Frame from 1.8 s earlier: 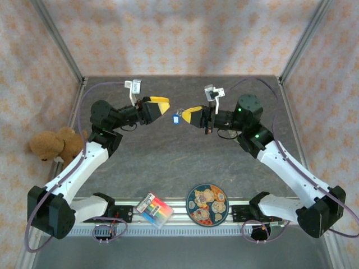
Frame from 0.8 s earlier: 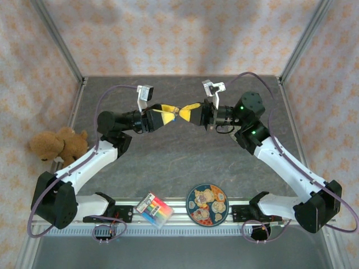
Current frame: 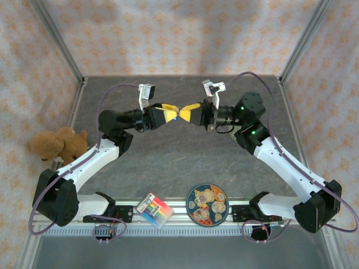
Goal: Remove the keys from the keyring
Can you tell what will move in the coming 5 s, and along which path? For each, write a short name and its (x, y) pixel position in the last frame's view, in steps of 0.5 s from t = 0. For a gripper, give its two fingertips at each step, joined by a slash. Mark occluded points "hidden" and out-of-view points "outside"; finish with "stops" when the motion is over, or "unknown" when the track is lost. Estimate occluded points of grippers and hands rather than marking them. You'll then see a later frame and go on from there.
keyring with blue tag: (175, 116) (174, 119) (174, 121) (173, 124) (171, 123) (172, 121) (173, 119) (175, 120) (177, 120) (176, 123) (173, 124)
silver key: (181, 111) (181, 111) (182, 112) (182, 117) (179, 116) (181, 115) (183, 116) (183, 117) (184, 118) (184, 117) (182, 122)
robot's left gripper: (180, 110)/(176, 113) (181, 111)/(178, 113) (180, 112)/(179, 113) (177, 118)/(177, 118) (176, 113)/(176, 113) (170, 109)/(169, 114) (168, 110)/(169, 117) (174, 113)/(175, 119) (176, 115)/(176, 116) (174, 113)/(174, 113) (171, 107)/(171, 108)
robot's right gripper: (180, 113)/(180, 113) (180, 114)/(180, 114) (181, 114)/(181, 114) (180, 122)/(180, 122) (177, 119)/(177, 119) (177, 118)/(177, 118) (183, 118)/(183, 118) (185, 119)/(185, 119) (184, 120)/(184, 120) (184, 118)/(184, 118) (181, 123)/(181, 123)

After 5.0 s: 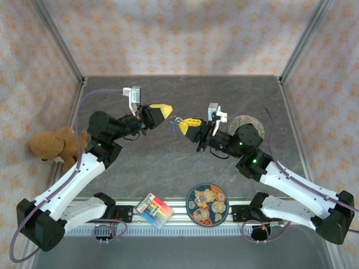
keyring with blue tag: (173, 124) (182, 111) (180, 127) (179, 137) (180, 138) (179, 138) (179, 141) (179, 141) (178, 138) (178, 135) (179, 131)
silver key: (182, 122) (189, 110) (189, 122) (186, 130) (186, 133) (186, 133) (186, 134) (186, 133) (187, 132) (188, 129) (187, 126)
robot's left gripper: (171, 107)/(171, 107) (164, 109)/(167, 114) (157, 113)/(164, 118) (164, 126)/(168, 131) (172, 130)/(175, 137) (177, 132)/(179, 137) (178, 132)/(179, 136) (178, 133)/(178, 134) (176, 128)/(176, 128) (170, 123)/(173, 127) (175, 118)/(179, 125)
robot's right gripper: (181, 123)/(181, 123) (189, 112)/(189, 112) (189, 121)/(189, 121) (188, 132)/(188, 132) (187, 135)/(187, 135) (187, 135)/(187, 135) (186, 135)/(186, 135) (186, 136)/(186, 136) (188, 132)/(188, 132) (188, 131)/(188, 131) (186, 127)/(186, 127)

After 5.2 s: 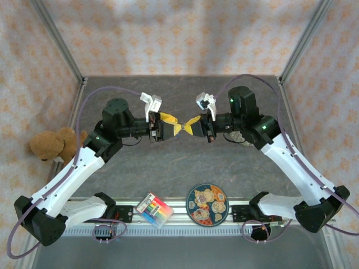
robot's left gripper: (177, 120)/(181, 126) (178, 122)/(180, 126) (179, 124)/(179, 124) (176, 120)/(176, 120) (174, 115)/(176, 120) (177, 120)/(179, 126) (178, 125)/(179, 128) (179, 125)/(179, 125) (179, 120)/(179, 120) (172, 113)/(175, 119) (177, 117)/(180, 124)
robot's right gripper: (186, 127)/(186, 127) (185, 129)/(185, 129) (185, 129)/(185, 129) (188, 127)/(188, 127) (187, 127)/(187, 127) (187, 128)/(187, 128) (187, 131)/(187, 131) (187, 129)/(187, 129) (187, 128)/(187, 128) (191, 121)/(191, 121) (189, 126)/(189, 126)

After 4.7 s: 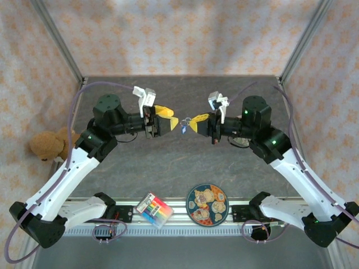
keyring with blue tag: (183, 128) (183, 129) (182, 130) (183, 130) (181, 123) (170, 129) (164, 139) (161, 147) stops
silver key: (191, 120) (190, 122) (189, 124) (191, 124) (191, 122) (200, 126) (205, 135) (208, 142) (204, 140) (201, 137) (201, 136)
robot's left gripper: (173, 113)/(177, 120) (178, 119)/(180, 126) (180, 123)/(181, 126) (181, 122)/(181, 122) (178, 114)/(178, 114) (167, 120)/(168, 120) (159, 137)/(159, 137) (155, 141)/(156, 141) (147, 131)/(156, 131) (145, 135)/(154, 135) (142, 136)/(159, 137)
robot's right gripper: (191, 123)/(191, 123) (189, 126)/(189, 126) (188, 127)/(188, 127) (190, 125)/(190, 125) (191, 124)/(191, 124) (199, 125)/(199, 125) (207, 140)/(207, 140) (210, 143)/(210, 143) (206, 133)/(206, 133) (202, 135)/(202, 135) (207, 129)/(211, 131)

